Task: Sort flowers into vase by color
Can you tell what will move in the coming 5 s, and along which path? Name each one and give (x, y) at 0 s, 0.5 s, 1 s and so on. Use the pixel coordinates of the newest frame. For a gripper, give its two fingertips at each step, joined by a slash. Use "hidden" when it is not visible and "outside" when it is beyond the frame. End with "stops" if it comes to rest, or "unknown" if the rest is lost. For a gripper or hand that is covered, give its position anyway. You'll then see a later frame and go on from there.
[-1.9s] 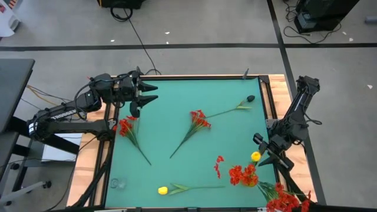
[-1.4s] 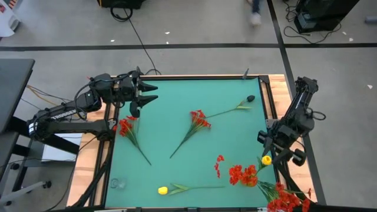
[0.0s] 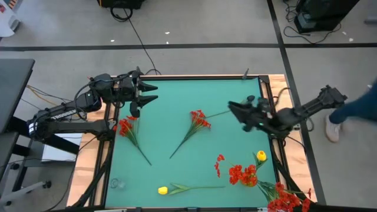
yellow tulip: (185, 189) (185, 189) (185, 189) (185, 189) (185, 189) (185, 189) (185, 189) (185, 189) (185, 188) (184, 183) (183, 164)
robot's left gripper: (157, 88)/(157, 96) (158, 89)/(157, 96) (156, 100)/(158, 105) (154, 104)/(156, 109) (158, 116)/(159, 122) (170, 131)/(173, 136) (184, 167)/(183, 175) (180, 185)/(178, 191) (182, 185)/(181, 191) (180, 186)/(180, 186) (181, 161)/(181, 161)
robot's right gripper: (228, 105)/(228, 102) (196, 118)/(200, 116) (189, 131)/(194, 131) (187, 137)/(192, 138) (188, 138)/(194, 138) (200, 119)/(206, 118) (211, 121)/(216, 117) (212, 123)/(216, 118) (212, 122)/(216, 117) (212, 121)/(215, 116) (209, 120)/(213, 116)

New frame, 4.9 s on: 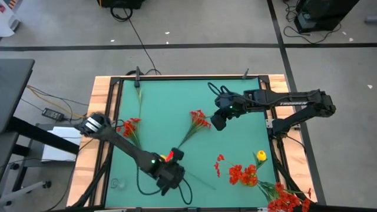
yellow tulip: (259, 163) (259, 163) (259, 163) (259, 163) (259, 163) (259, 163) (259, 163) (259, 164) (262, 170) (263, 173) (263, 173)
yellow tulip: (183, 170) (183, 141) (184, 135) (184, 131) (181, 115) (190, 95) (220, 107) (237, 133) (250, 158) (253, 168) (253, 169)
robot's left gripper: (180, 167)/(180, 167) (180, 134)/(180, 134) (184, 128)/(183, 128) (183, 129)/(183, 130) (183, 121)/(182, 126) (166, 105)/(167, 113) (164, 115)/(164, 121) (166, 119)/(166, 125) stops
robot's right gripper: (211, 119)/(214, 115) (203, 130)/(203, 125) (192, 137)/(191, 134) (189, 137)/(188, 137) (183, 123)/(183, 123) (192, 103)/(192, 103) (219, 116)/(219, 116) (240, 143)/(240, 143) (252, 165)/(252, 165) (253, 171)/(253, 171) (254, 173)/(253, 172)

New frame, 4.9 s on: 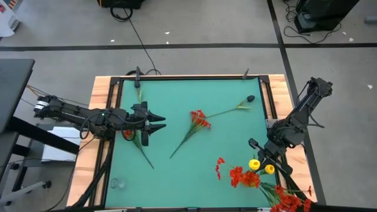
yellow tulip: (263, 173) (264, 174) (264, 174) (262, 172) (264, 171) (263, 171) (261, 169) (260, 169) (259, 169) (258, 169) (256, 169)
yellow tulip: (254, 170) (251, 167) (252, 169) (253, 173) (248, 173) stops
robot's right gripper: (254, 173)/(254, 173) (256, 175)/(251, 170) (255, 174)/(253, 172) (255, 174)/(254, 173) (259, 175)/(251, 168) (257, 167)/(249, 159) (259, 166)/(248, 154) (252, 164)/(244, 151) (253, 163)/(245, 152) (257, 163)/(250, 158) (265, 169)/(263, 168)

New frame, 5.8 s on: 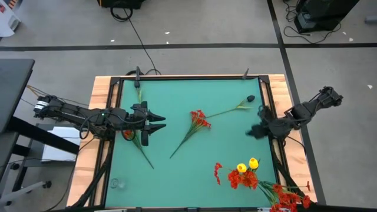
black tulip: (234, 108) (234, 108) (234, 108) (234, 108) (234, 108) (235, 107) (230, 103) (215, 95) (201, 87) (181, 88) (155, 104)
robot's left gripper: (166, 119)/(166, 125) (166, 119)/(166, 125) (166, 119)/(166, 125) (166, 119)/(166, 125) (166, 118)/(166, 124) (166, 116)/(166, 122) (165, 115)/(166, 121) (165, 112)/(166, 117) (156, 105)/(157, 111) (151, 98)/(153, 104) (138, 93)/(140, 99)
robot's right gripper: (245, 134)/(250, 133) (234, 110)/(240, 112) (226, 107)/(232, 110) (232, 109)/(236, 112) (235, 108)/(238, 113) (236, 106)/(238, 109) (238, 106)/(239, 108) (217, 91)/(217, 91) (198, 90)/(198, 90) (181, 85)/(181, 85) (154, 104)/(154, 104)

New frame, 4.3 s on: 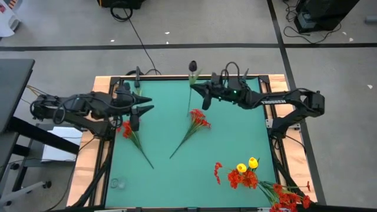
black tulip: (192, 82) (166, 98) (143, 112) (134, 120) (131, 118) (132, 108) (133, 103) (134, 102) (133, 103) (133, 104) (118, 121)
robot's left gripper: (152, 99)/(154, 105) (142, 96)/(144, 101) (133, 96)/(136, 101) (134, 103)/(137, 108) (131, 107)/(134, 111) (127, 103)/(130, 107) (128, 101)/(132, 110) (130, 97)/(135, 107) (134, 100)/(137, 105) (135, 102)/(135, 102) (121, 122)/(121, 123)
robot's right gripper: (191, 85)/(191, 85) (164, 95)/(164, 95) (142, 114)/(142, 114) (134, 127)/(134, 127) (132, 119)/(132, 119) (132, 112)/(132, 112) (133, 104)/(133, 104) (133, 104)/(133, 104) (132, 107)/(132, 106) (132, 112)/(132, 109) (134, 114)/(133, 111)

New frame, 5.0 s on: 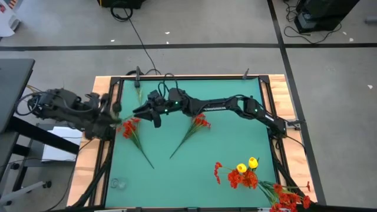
black tulip: (118, 121) (104, 135) (104, 145) (104, 155) (105, 163) (105, 167) (111, 167) (117, 156) (112, 159) stops
robot's left gripper: (121, 122)/(121, 123) (108, 137)/(107, 137) (103, 156)/(102, 156) (106, 165)/(106, 165) (106, 170)/(106, 170) (109, 171)/(105, 173) (108, 168)/(90, 173) (108, 154)/(92, 162) (105, 139)/(94, 147) (117, 119)/(115, 127) (117, 121)/(117, 128)
robot's right gripper: (134, 114)/(133, 111) (146, 86)/(149, 81) (156, 86)/(161, 81) (157, 88)/(161, 83) (158, 87)/(162, 82) (157, 87)/(163, 82) (157, 87)/(164, 81) (159, 87)/(166, 82) (164, 86)/(171, 84) (178, 116)/(185, 116) (185, 139)/(192, 140)

